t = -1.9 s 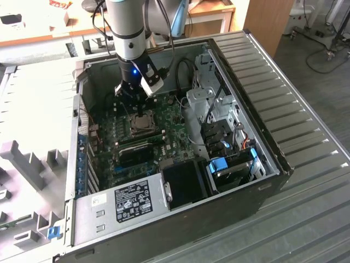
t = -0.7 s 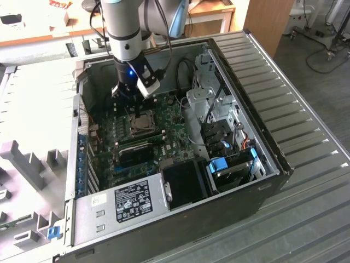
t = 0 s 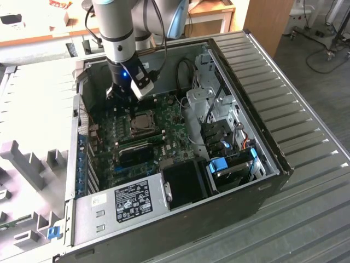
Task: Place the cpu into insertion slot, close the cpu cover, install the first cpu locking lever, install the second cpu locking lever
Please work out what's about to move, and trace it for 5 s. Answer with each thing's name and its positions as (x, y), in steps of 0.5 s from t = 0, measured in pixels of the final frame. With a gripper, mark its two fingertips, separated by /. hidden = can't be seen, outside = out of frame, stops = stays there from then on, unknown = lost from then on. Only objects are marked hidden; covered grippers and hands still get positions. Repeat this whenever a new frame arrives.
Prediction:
black robot gripper: (132, 119)/(134, 118) (130, 119)/(133, 119) (129, 119)/(131, 119) (128, 119)/(130, 118) (127, 118)/(129, 118) (126, 118)/(128, 117) (125, 117)/(127, 116) (124, 117)/(127, 116) stops

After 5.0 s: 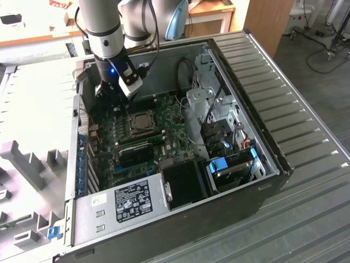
black robot gripper: (122, 115)/(125, 115) (122, 115)/(125, 114) (122, 115)/(125, 114) (122, 115)/(125, 114) (122, 114)/(125, 114) (122, 114)/(124, 114) (122, 114)/(124, 113) (122, 112)/(124, 111) (121, 110)/(123, 109) stops

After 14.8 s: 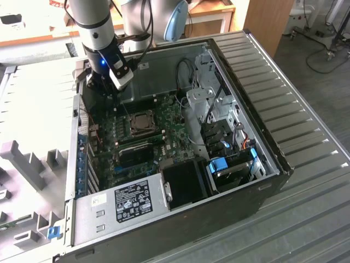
metal cpu locking lever: (126, 110) (126, 110) (126, 110) (127, 110) (127, 108) (132, 108) (137, 107) stops
black robot gripper: (115, 107)/(118, 106) (116, 107)/(118, 107) (116, 107)/(118, 107) (118, 107)/(120, 106) (121, 106)/(124, 105) (124, 105)/(126, 105) (126, 105)/(129, 104) stops

